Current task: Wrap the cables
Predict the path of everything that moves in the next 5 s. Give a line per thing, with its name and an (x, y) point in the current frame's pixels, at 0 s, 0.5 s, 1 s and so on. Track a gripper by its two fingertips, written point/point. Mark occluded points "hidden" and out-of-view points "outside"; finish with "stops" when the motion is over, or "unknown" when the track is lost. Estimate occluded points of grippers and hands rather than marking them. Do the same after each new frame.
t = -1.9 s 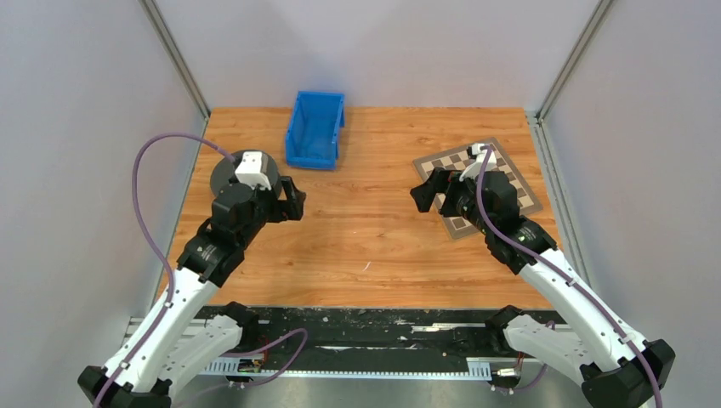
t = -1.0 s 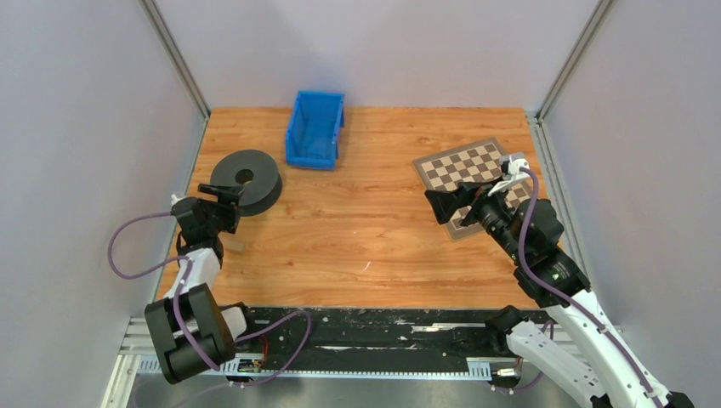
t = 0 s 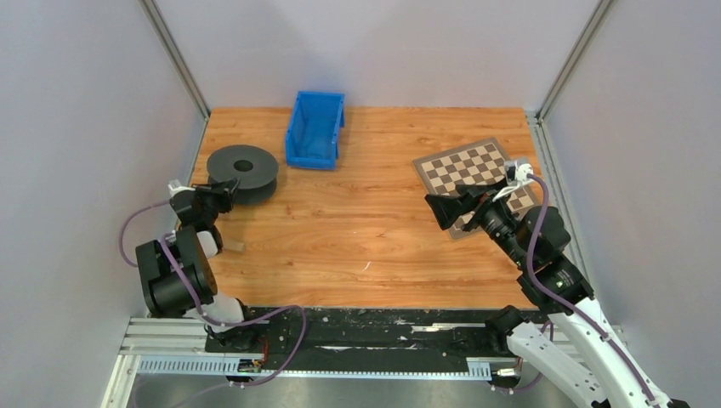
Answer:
dark grey spool: (242, 175) (267, 175) (308, 185) (345, 200) (346, 204) (346, 205) (345, 208) (342, 213) (340, 221) (337, 231) (333, 243)
thin blue cable: hidden hidden hidden hidden hidden hidden hidden hidden hidden (341, 114) (379, 143)
robot's left gripper: (237, 179)/(237, 179) (231, 177)/(231, 177) (327, 196)/(327, 196) (355, 204)/(355, 204) (354, 190)/(372, 193) (288, 136)/(311, 132) (294, 148)/(308, 143) (305, 149)/(313, 145) (314, 123)/(314, 123) (327, 87)/(327, 87) (373, 119)/(373, 119)
robot's right gripper: (426, 196)/(454, 187) (431, 192)/(461, 190) (429, 194)/(460, 193) (428, 198)/(458, 197) (427, 198)/(457, 198) (416, 203)/(444, 204) (409, 206)/(436, 206) (405, 206)/(432, 206) (407, 204)/(434, 203) (409, 192)/(435, 180) (400, 176)/(425, 151)

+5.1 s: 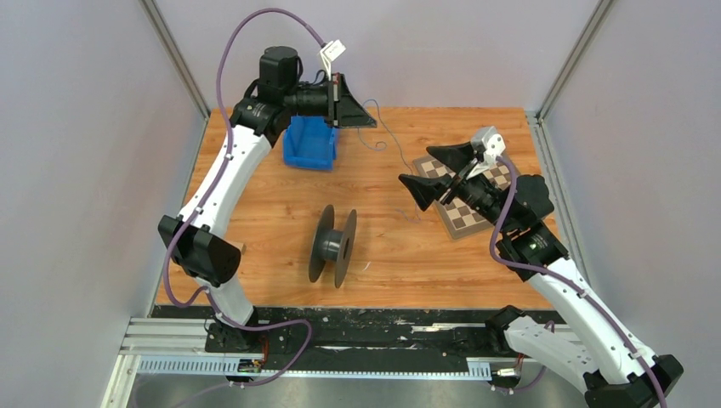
dark grey spool: (332, 246) (327, 260) (323, 276) (320, 291) (319, 296) (320, 294) (346, 217) (353, 203) stops
thin blue cable: (391, 152) (372, 188) (379, 198) (388, 197) (396, 193) (402, 196) (422, 198) (429, 202) (419, 204) (409, 198) (361, 211)
robot's left gripper: (378, 124)/(378, 124) (380, 163)/(380, 163) (377, 185)/(377, 185) (351, 192)/(364, 197) (297, 227)/(320, 230) (307, 276)/(311, 277) (336, 201)/(336, 201) (345, 185)/(348, 187) (343, 178)/(355, 186) (319, 159)/(338, 166) (318, 183)/(334, 192)
robot's right gripper: (400, 175)/(426, 149) (397, 164)/(425, 141) (377, 182)/(397, 161) (395, 165)/(395, 165) (410, 166)/(411, 166) (416, 167)/(417, 166) (441, 163)/(442, 163) (441, 169)/(442, 169) (434, 172)/(435, 171) (422, 174)/(422, 174) (360, 180)/(361, 180)

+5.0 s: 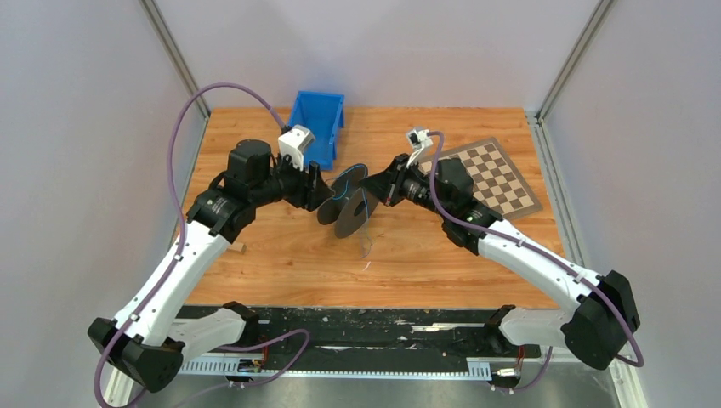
thin blue cable: (360, 211) (358, 202) (355, 203) (359, 203) (360, 204) (370, 212) (381, 222) (376, 224) (363, 224) stops
robot's left gripper: (318, 183)/(334, 192) (325, 190)/(339, 197) (334, 184)/(345, 188) (340, 174)/(349, 178) (344, 174)/(348, 176) (343, 181)/(343, 181) (334, 180)/(334, 180) (334, 183)/(334, 183) (331, 191)/(331, 191) (333, 200)/(333, 200) (335, 199)/(335, 199)
robot's right gripper: (360, 181)/(360, 181) (357, 172)/(357, 172) (361, 167)/(361, 167) (362, 169)/(362, 169) (364, 171)/(364, 171) (382, 171)/(382, 171) (392, 202)/(392, 202) (393, 199)/(402, 196) (364, 191)/(375, 169) (346, 197)/(352, 178) (346, 188)/(347, 186)

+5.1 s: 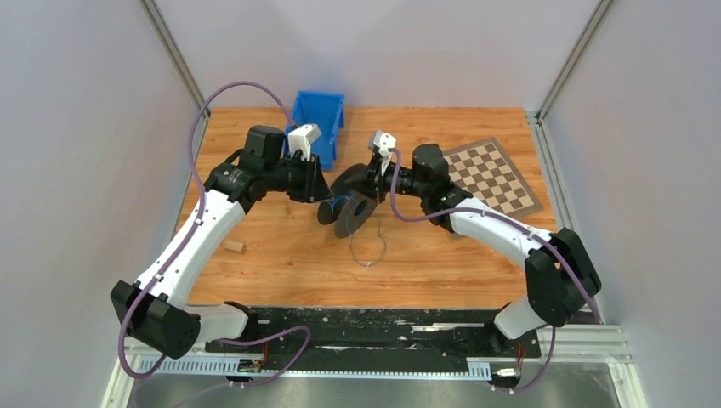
thin blue cable: (363, 229) (361, 252) (362, 255) (362, 256) (362, 255) (363, 250) (366, 236) stops
robot's left gripper: (329, 195)/(334, 196) (309, 184)/(328, 189) (281, 186)/(302, 186) (273, 211)/(294, 207) (274, 216)/(294, 212) (276, 212)/(295, 209) (280, 187)/(301, 190) (285, 184)/(305, 188) (297, 186)/(315, 194) (319, 185)/(337, 200) (325, 175)/(343, 187)
robot's right gripper: (345, 183)/(345, 183) (343, 179)/(344, 177) (341, 250)/(337, 228) (347, 286)/(334, 273) (347, 284)/(346, 283) (320, 242)/(320, 242) (338, 193)/(338, 193) (336, 191)/(336, 190) (344, 180)/(344, 180) (349, 185)/(349, 185) (347, 188)/(347, 188)

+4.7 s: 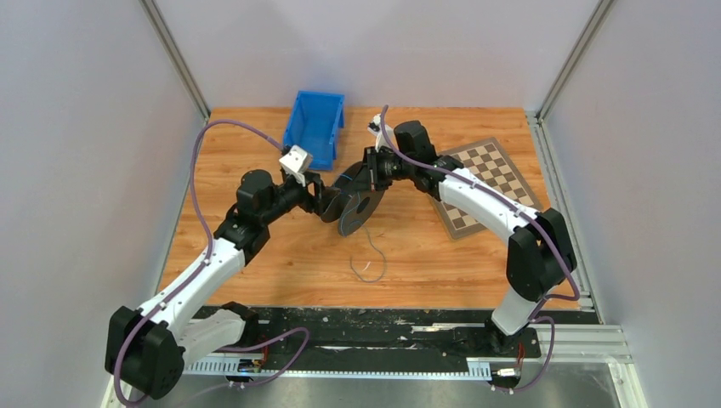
dark grey spool: (354, 198) (354, 197) (355, 195) (356, 193) (358, 188) (361, 187) (363, 192) (365, 196) stops
thin blue cable: (362, 232) (363, 232) (363, 231) (363, 230) (364, 228) (367, 225) (370, 224) (372, 224) (374, 224) (377, 226) (382, 231)
robot's left gripper: (321, 176)/(340, 190) (328, 177)/(344, 188) (330, 180)/(344, 189) (333, 182)/(345, 190) (338, 183)/(348, 188) (342, 182)/(342, 182) (343, 187)/(343, 187) (345, 187)/(345, 187) (346, 182)/(348, 183) (345, 182)/(349, 185) (340, 186)/(348, 192)
robot's right gripper: (348, 188)/(348, 188) (348, 187)/(348, 187) (349, 185)/(350, 185) (349, 185)/(349, 185) (350, 187)/(350, 187) (355, 183)/(355, 183) (367, 173)/(368, 173) (370, 175)/(370, 175) (374, 175)/(374, 175) (375, 178)/(376, 177) (377, 181)/(377, 181)

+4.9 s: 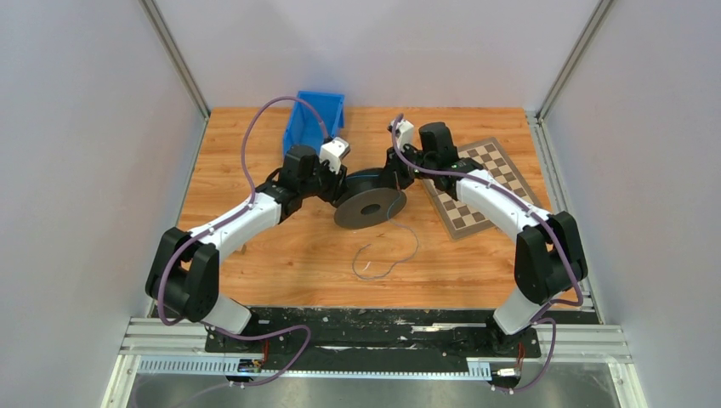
dark grey spool: (368, 198) (364, 200) (366, 198) (366, 198) (348, 186) (327, 176) (320, 165) (317, 173) (316, 197) (309, 173) (301, 145)
thin blue cable: (382, 231) (380, 231) (380, 229) (380, 229) (366, 217) (351, 203) (344, 181) (347, 175) (352, 165) (340, 188) (327, 212)
robot's left gripper: (342, 185)/(349, 189) (336, 186)/(345, 193) (341, 191)/(344, 194) (346, 196)/(346, 196) (329, 190)/(329, 190) (307, 184)/(307, 184) (299, 177)/(299, 177) (296, 183)/(296, 183) (293, 204)/(293, 204) (293, 205)/(293, 205) (283, 158)/(283, 158)
robot's right gripper: (377, 181)/(377, 181) (376, 181)/(377, 181) (377, 183)/(377, 183) (378, 173)/(379, 172) (377, 180)/(392, 169) (371, 220)/(383, 201) (356, 223)/(368, 208) (373, 200)/(374, 200) (398, 158)/(398, 158) (393, 180)/(393, 180) (342, 245)/(342, 245)

